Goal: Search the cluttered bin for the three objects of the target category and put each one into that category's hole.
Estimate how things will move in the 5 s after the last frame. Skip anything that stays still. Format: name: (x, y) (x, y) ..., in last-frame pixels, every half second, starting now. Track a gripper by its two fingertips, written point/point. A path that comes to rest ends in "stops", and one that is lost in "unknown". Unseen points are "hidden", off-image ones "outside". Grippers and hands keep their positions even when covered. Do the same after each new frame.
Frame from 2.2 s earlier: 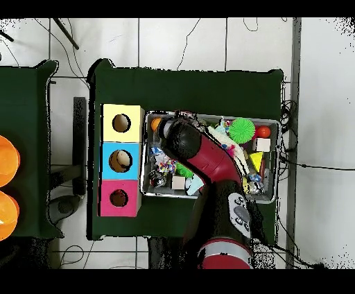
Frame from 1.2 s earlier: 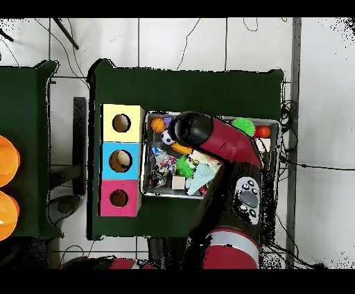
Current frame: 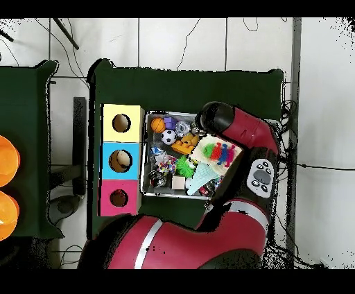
gripper: (222, 119)/(223, 129) (220, 116)/(222, 127) (217, 109)/(218, 121) (215, 111)/(216, 123) (208, 113)/(209, 125) (196, 117)/(198, 128) (192, 119)/(193, 130) (196, 120)/(196, 131) (200, 122)/(200, 133) (207, 125)/(206, 136) (208, 129)/(207, 139)

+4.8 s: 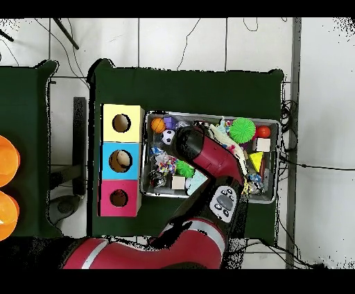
light teal cloth: (203, 177) (203, 177) (203, 177) hidden hidden hidden hidden (209, 169) stops
gripper: (208, 128)/(208, 138) (207, 128)/(206, 139) (204, 126)/(203, 137) (196, 124)/(195, 135) (194, 127)/(194, 138) (197, 130)/(196, 140) (196, 133)/(195, 143) (191, 137)/(190, 147) (188, 142)/(187, 152) (187, 140)/(186, 150) (184, 138)/(184, 148)

